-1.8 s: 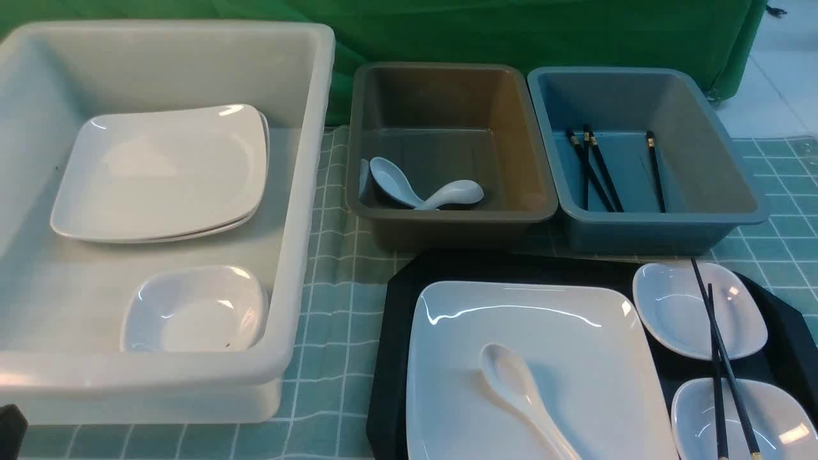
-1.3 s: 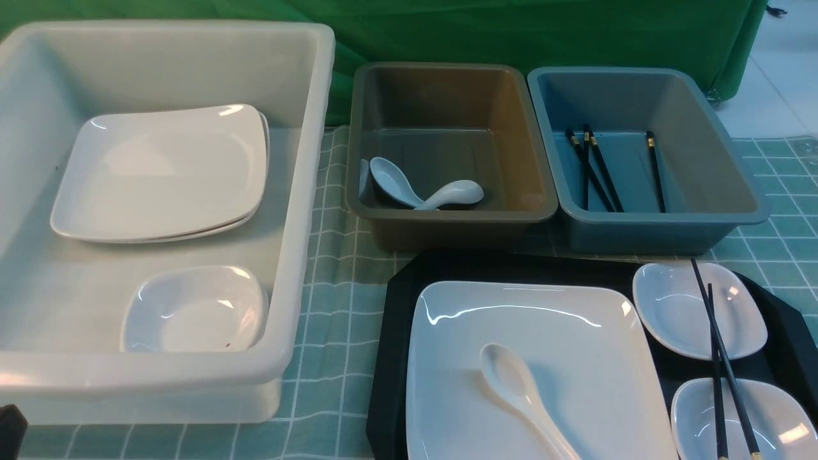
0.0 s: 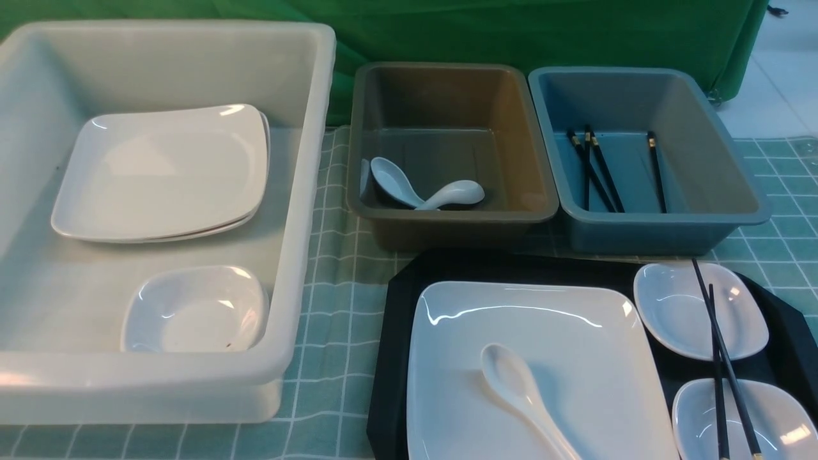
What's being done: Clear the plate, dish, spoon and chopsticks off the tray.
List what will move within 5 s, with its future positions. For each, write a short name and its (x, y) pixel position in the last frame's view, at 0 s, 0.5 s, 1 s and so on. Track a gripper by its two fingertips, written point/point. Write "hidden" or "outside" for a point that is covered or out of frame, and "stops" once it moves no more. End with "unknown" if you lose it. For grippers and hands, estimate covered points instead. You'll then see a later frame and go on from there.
black chopstick with gold band: (717, 376) (717, 376) (717, 376) (717, 376) (724, 378) (742, 369) (732, 350) (677, 348) (633, 310) (630, 205) (638, 146)
black chopstick with gold band: (726, 363) (726, 363) (726, 363) (726, 363) (725, 363) (735, 352) (724, 330) (668, 324) (626, 284) (628, 188) (639, 137)
robot's left gripper: outside (187, 223)/(187, 223) (287, 348)/(287, 348) (311, 363)/(311, 363) (309, 356)/(309, 356) (312, 345)/(313, 345) (325, 310)/(326, 310) (320, 335)/(321, 336) (322, 340)/(323, 340) (319, 349)/(320, 350) (312, 366)/(313, 366)
robot's right gripper: outside outside (759, 390)/(770, 389) (713, 412)/(778, 407) (709, 424)/(759, 422) (739, 432)/(747, 432) (727, 366)/(735, 366) (656, 378)/(663, 379) (614, 333)/(620, 335) (612, 215)/(617, 219) (607, 164)/(611, 170)

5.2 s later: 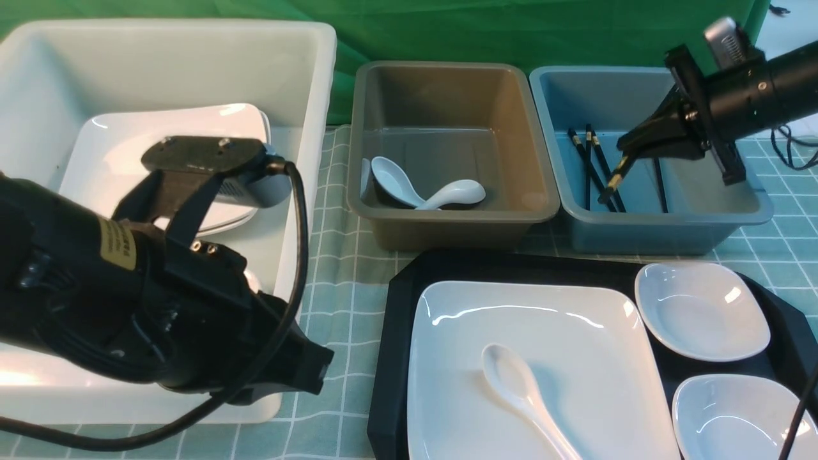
black chopstick with gold band: (642, 137) (679, 112) (633, 137) (587, 162) (569, 172) stops
black chopstick with gold band: (644, 130) (685, 105) (661, 134) (637, 162) (628, 174) stops
white soup spoon: (525, 400) (525, 400) (525, 400) (525, 400) (525, 400) (525, 400) (525, 400) (525, 400) (527, 400) (509, 246) (486, 54)
robot's left gripper: (312, 367)/(313, 367) (302, 375)/(303, 375) (301, 372)/(302, 373) (303, 369)/(304, 369) (515, 384)/(516, 384) (552, 440)/(586, 446) (546, 449)/(602, 453) (548, 457)/(595, 457) (562, 456)/(573, 457) (512, 364)/(524, 369) (477, 95)/(487, 96)
robot's right gripper: (620, 151)/(623, 156) (653, 120)/(656, 125) (630, 136)/(657, 153) (733, 85)/(737, 85) outside outside outside outside outside outside outside

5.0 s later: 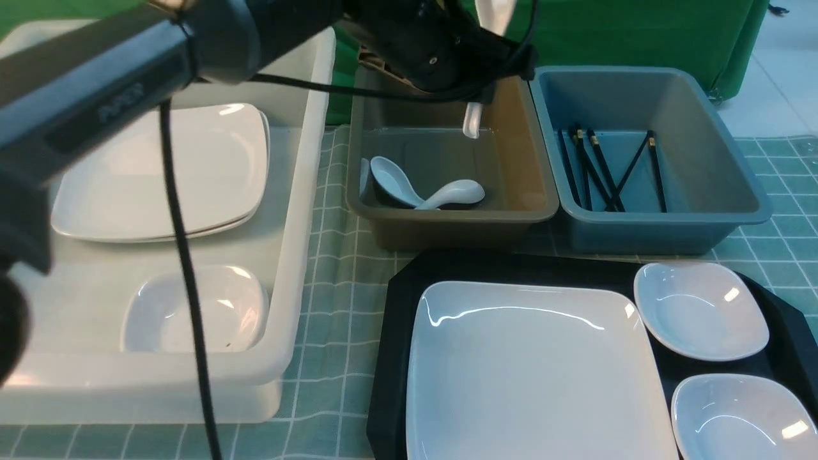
white soup spoon: (486, 54) (433, 158) (406, 170) stops
small white dish: (745, 422) (745, 422) (745, 422) (745, 422) (745, 422) (741, 421) (723, 417) (727, 409) (726, 394) (640, 273) (450, 192)
robot's left gripper: (477, 95)/(487, 96) (428, 130)/(450, 132) (411, 168)/(415, 169) (400, 341)/(401, 341) (354, 384)/(355, 385) (353, 375)/(354, 376) (353, 374)/(354, 374) (350, 371)/(351, 372) (312, 339)/(313, 339) (173, 280)/(175, 280) outside
robot's right gripper: outside outside outside outside outside outside (773, 455)/outside (794, 425)/(809, 428) (794, 387)/(802, 389) (783, 266)/(791, 267) (406, 117)/(412, 116)

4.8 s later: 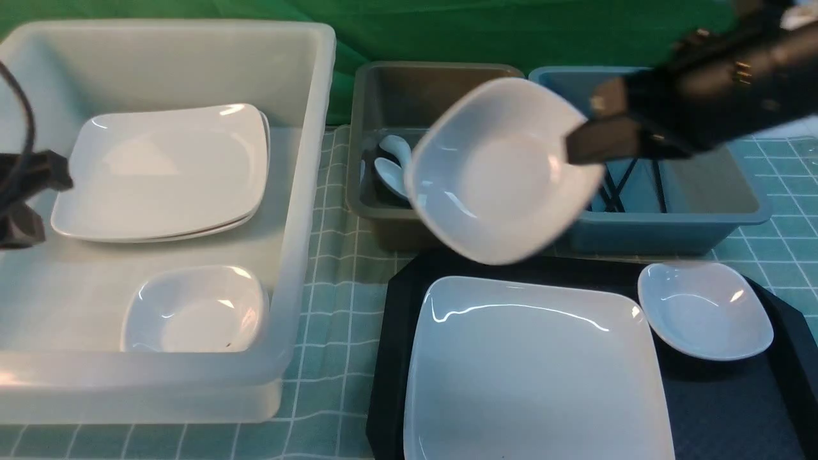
small white dish: (505, 170) (368, 226) (232, 281) (193, 307) stops
small white dish: (706, 310) hidden hidden (706, 310) (706, 310) (706, 310) (706, 310) (708, 302) (715, 282) (700, 249) (484, 256)
robot's left gripper: (35, 232)/(37, 232) outside outside outside (45, 192)/(47, 192) (134, 198)/(135, 198) (198, 258)/(199, 258) (197, 250)/(198, 250) (192, 250)/(193, 250) (125, 259)/(127, 259) (26, 261)/(28, 261)
robot's right gripper: (571, 148)/(577, 148) (242, 161)/(249, 159) (229, 239)/(241, 233) (281, 178)/(307, 163) (556, 35)/(558, 34) (754, 331)/(797, 334) (716, 329)/(771, 339) (711, 335)/(757, 345) (743, 296)/(752, 298) (757, 244)/(764, 245) (461, 115)/(467, 114)

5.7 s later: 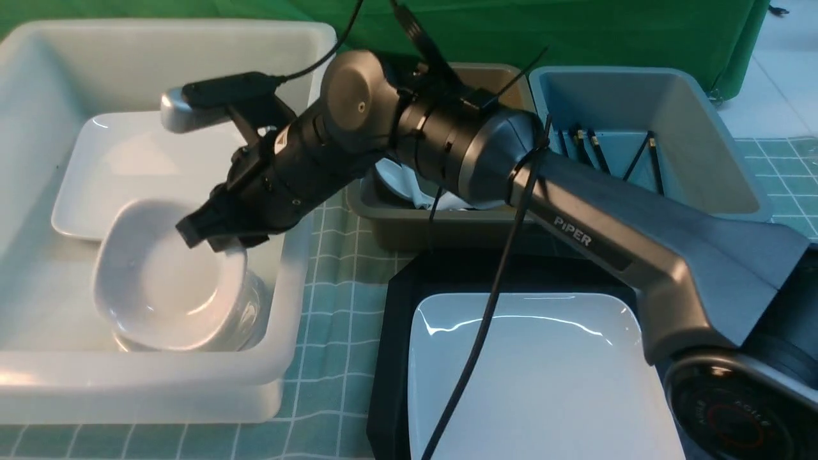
small white dish: (170, 275) (196, 296) (183, 307) (183, 307) (183, 307) (183, 307) (183, 307) (183, 307) (183, 307) hidden hidden
large white square plate: (538, 387) (538, 387) (538, 387) (538, 387) (533, 387) (603, 368) (622, 369) (622, 369) (622, 369) (628, 371) (637, 373)
robot's left gripper: outside outside (78, 220)/(79, 219) (235, 260)/(236, 260) (311, 324)/(312, 324) (314, 320)/(315, 320) (404, 380)/(405, 380) (506, 428)/(517, 431) (477, 429)/(549, 432) (516, 437)/(549, 437) (527, 425)/(535, 425)
robot's right gripper: (214, 237)/(222, 233) (278, 220)/(300, 205) (688, 172)/(698, 169) (659, 396)/(709, 393) (633, 405)/(652, 403) (703, 371)/(716, 372) (727, 365)/(795, 367) outside outside stops

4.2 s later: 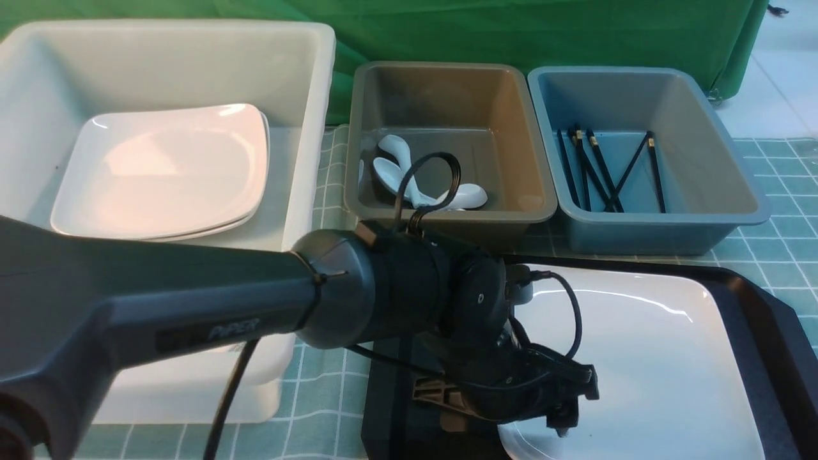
large white square plate: (622, 369) (631, 371) (640, 373) (627, 371) (595, 363) (597, 372) (614, 388) (622, 395) (624, 395) (624, 395) (646, 386)
robot's left gripper: (499, 429)/(563, 428) (526, 428)/(541, 428) (527, 418)/(535, 418) (502, 362)/(505, 362) (479, 325)/(481, 325) (468, 335)/(471, 335) (482, 382)/(485, 382) (481, 394)/(486, 395) (460, 413)/(506, 415) (482, 424)/(524, 423) (515, 424)/(533, 424)

